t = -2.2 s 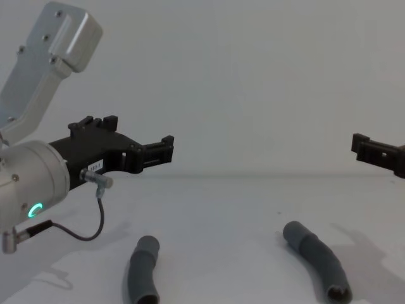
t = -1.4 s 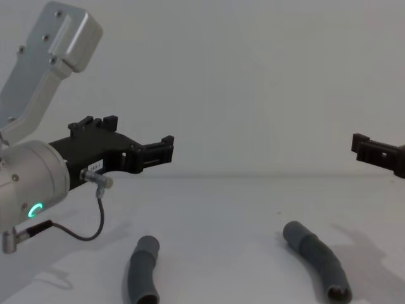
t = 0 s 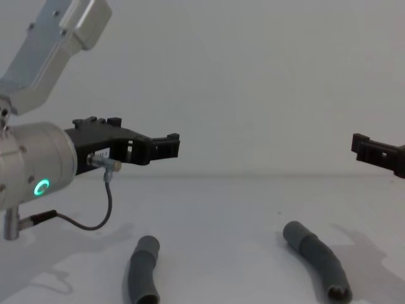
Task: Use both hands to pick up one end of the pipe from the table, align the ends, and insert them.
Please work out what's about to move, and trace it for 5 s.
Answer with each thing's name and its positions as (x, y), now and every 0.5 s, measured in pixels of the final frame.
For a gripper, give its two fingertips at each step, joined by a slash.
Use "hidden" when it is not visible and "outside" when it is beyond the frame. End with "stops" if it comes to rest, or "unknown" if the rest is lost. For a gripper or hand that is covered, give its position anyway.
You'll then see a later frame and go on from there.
left gripper: (115, 125)/(174, 142) (121, 146)/(174, 160) (126, 168)/(175, 179) (126, 188)/(173, 197) (121, 207)/(171, 216) (124, 228)/(177, 237) (130, 242)/(185, 250) (134, 250)/(181, 258) (138, 258)/(174, 264) (140, 263)/(166, 267) (137, 260)/(160, 264)

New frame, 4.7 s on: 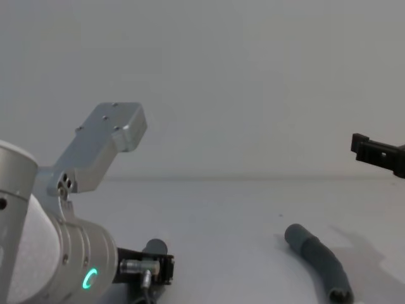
gray hose with white connector: (147, 270) (141, 261) (125, 212) (115, 184) (110, 179) (107, 178) stops
left gripper: (140, 265)/(163, 268) (134, 257)/(158, 261) (117, 206)/(142, 212) (107, 178)/(132, 185) (103, 173)/(127, 180) (99, 172)/(124, 179) stops
right gripper: (358, 143)/(404, 125) (358, 143)/(404, 125) (358, 143)/(404, 125) (357, 139)/(404, 125) (355, 128)/(404, 121) (354, 131)/(404, 125) (333, 152)/(384, 144) (305, 181)/(358, 170) (298, 211)/(350, 202) (297, 233)/(348, 224) (295, 248)/(347, 240)

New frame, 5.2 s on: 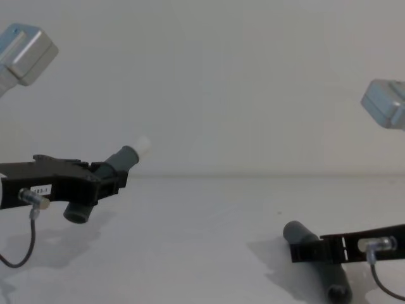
gray hose with white connector: (105, 177) (105, 177) (105, 177) (105, 177) (110, 172) (125, 152) (136, 132) (132, 126) (117, 132) (113, 134) (118, 133)
gray corrugated hose: (320, 260) (320, 260) (323, 260) (320, 220) (315, 158) (311, 105) (310, 85) (317, 98) (324, 114) (330, 121) (333, 121)
left gripper: (97, 172)/(121, 179) (97, 172)/(121, 179) (97, 172)/(121, 179) (97, 172)/(121, 179) (104, 166)/(127, 174) (123, 145)/(143, 156) (135, 124)/(150, 138) (132, 117)/(142, 133) (118, 123)/(122, 141) (115, 125)/(119, 143) (119, 125)/(123, 143)
right gripper: (295, 253)/(346, 244) (305, 263)/(335, 257) (315, 266)/(333, 258) (311, 224)/(328, 218) (307, 163)/(325, 157) (306, 112)/(325, 105) (308, 94)/(328, 86) (316, 109)/(334, 98) (324, 124)/(341, 113) (331, 130)/(348, 120) (338, 133)/(353, 119)

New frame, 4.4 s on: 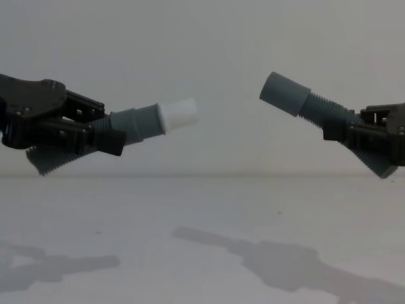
gray hose with white connector: (112, 134) (117, 133) (122, 133) (125, 134) (124, 142) (123, 150) (125, 153) (128, 154) (130, 155) stops
gray corrugated hose: (330, 121) (333, 121) (336, 121) (338, 123) (333, 129) (325, 138) (318, 151) (311, 156) (306, 157) (302, 157) (297, 156)
left gripper: (114, 125)/(118, 143) (118, 125)/(122, 143) (122, 125)/(127, 142) (125, 126)/(131, 144) (125, 135)/(129, 154) (125, 141)/(127, 162) (127, 144)/(129, 165) (130, 146)/(132, 166) stops
right gripper: (329, 130)/(347, 120) (336, 132)/(352, 119) (344, 134)/(357, 118) (348, 138)/(360, 118) (341, 145)/(351, 124) (334, 155)/(343, 131) (327, 168)/(335, 144) (319, 171)/(328, 148) (314, 173)/(323, 150) (310, 172)/(318, 150) (304, 171)/(313, 149)

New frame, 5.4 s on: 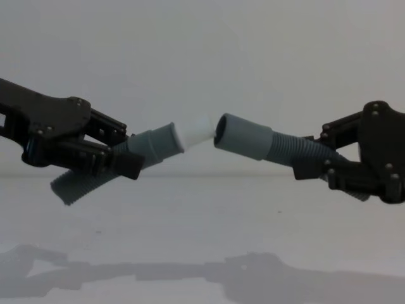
gray corrugated hose: (292, 151) (294, 161) (295, 159) (296, 156) (295, 150) (291, 146) (289, 141) (290, 139) (290, 137) (288, 138) (283, 131)
right gripper: (301, 168)/(309, 147) (302, 177)/(310, 155) (303, 174)/(311, 153) (304, 171)/(312, 150) (303, 166)/(311, 145) (299, 162)/(308, 140) (296, 158)/(306, 136) (298, 155)/(307, 132) (299, 153)/(307, 130) (297, 155)/(303, 130) (292, 148)/(299, 124)

